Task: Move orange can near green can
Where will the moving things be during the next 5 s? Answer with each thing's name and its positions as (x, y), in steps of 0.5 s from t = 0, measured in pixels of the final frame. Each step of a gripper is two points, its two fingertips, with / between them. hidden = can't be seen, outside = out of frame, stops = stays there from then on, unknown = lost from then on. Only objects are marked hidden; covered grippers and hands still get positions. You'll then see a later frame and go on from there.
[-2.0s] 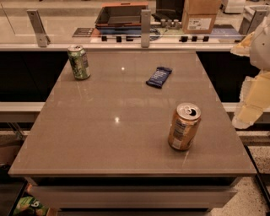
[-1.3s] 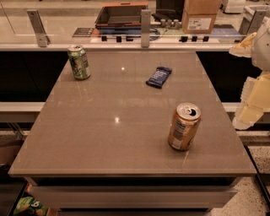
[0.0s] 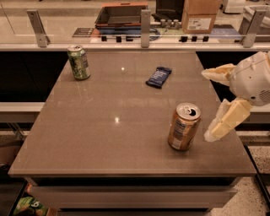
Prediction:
orange can: (184, 127) (184, 127) (184, 127) (184, 127) (184, 127) (180, 127) (177, 128) (175, 129) (173, 130) (174, 124) (176, 118)
robot gripper: (207, 138)/(202, 73) (198, 142)/(200, 79) (194, 149)/(198, 87) (192, 157)/(196, 92) (186, 162)/(191, 94) (171, 162)/(178, 97) (162, 154)/(169, 103) (159, 146)/(165, 108) (157, 138)/(160, 112) (158, 132)/(162, 107) (160, 125)/(164, 101)

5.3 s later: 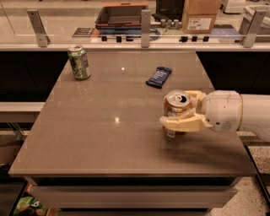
orange can: (177, 114) (172, 95) (160, 77) (145, 62) (128, 56) (117, 57) (108, 59) (102, 62) (99, 63) (98, 66) (96, 69)
robot gripper: (161, 121)/(165, 97) (155, 98)/(161, 77) (143, 78)/(150, 60) (128, 62)/(135, 46) (111, 55)/(119, 41) (101, 57)/(108, 43) (93, 61)/(99, 45) (87, 63)/(93, 48) (84, 64)/(90, 49) (83, 67)/(89, 52) (82, 69)/(88, 55)

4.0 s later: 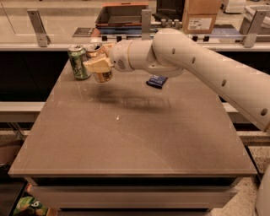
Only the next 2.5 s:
orange can: (99, 63) (98, 66) (96, 69) (94, 70) stops
robot gripper: (84, 64)/(90, 49) (83, 67)/(89, 52) (82, 69)/(88, 55) (80, 70)/(86, 57) (79, 70)/(85, 57) (77, 70)/(84, 56)

